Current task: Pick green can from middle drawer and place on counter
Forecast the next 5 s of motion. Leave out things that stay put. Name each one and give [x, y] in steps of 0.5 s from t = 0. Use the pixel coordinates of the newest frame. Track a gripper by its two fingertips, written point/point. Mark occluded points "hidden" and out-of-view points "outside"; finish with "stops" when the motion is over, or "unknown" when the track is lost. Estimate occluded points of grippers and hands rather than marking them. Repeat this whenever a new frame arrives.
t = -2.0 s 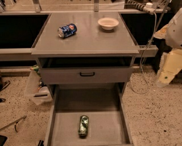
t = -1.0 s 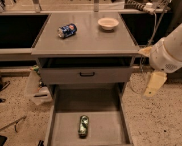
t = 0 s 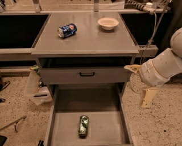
robot gripper: [124, 67]/[142, 108] [122, 69]/[139, 110] [113, 77]/[132, 115] [103, 88]/[120, 122] [95, 96]/[112, 125] [90, 98]/[107, 126] [84, 101]/[103, 127] [79, 106]/[97, 131] [78, 109]/[96, 132] [76, 111]/[94, 134] [73, 113]/[91, 136]

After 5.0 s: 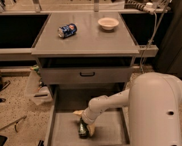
green can: [84, 126] [84, 126] [84, 126] [83, 126] [85, 126] [89, 126] [91, 117] [93, 117] [93, 113] [92, 98] [90, 80]
robot gripper: [73, 113]/[91, 136] [73, 115]/[90, 136] [73, 118]/[89, 136] [75, 121]/[87, 135] [79, 123]/[88, 135] [83, 123]/[93, 137] [83, 115]/[94, 129] [85, 115]/[96, 128] [85, 111]/[96, 125] [83, 96]/[94, 110] [81, 80]/[92, 94]

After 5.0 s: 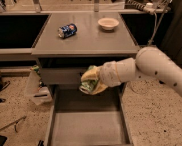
green can: [90, 80] [93, 67] [92, 61] [89, 49] [84, 37] [90, 19] [98, 14] [100, 24] [98, 33] [97, 38] [96, 37]
robot gripper: [81, 80]/[92, 94] [84, 68]/[94, 82] [82, 62]/[94, 76] [80, 51]/[91, 63] [76, 38]/[87, 50] [82, 18]/[91, 32] [91, 8]/[98, 25] [93, 18]/[99, 34] [92, 28]/[98, 42] [91, 33]/[96, 48] [90, 32]/[95, 46]

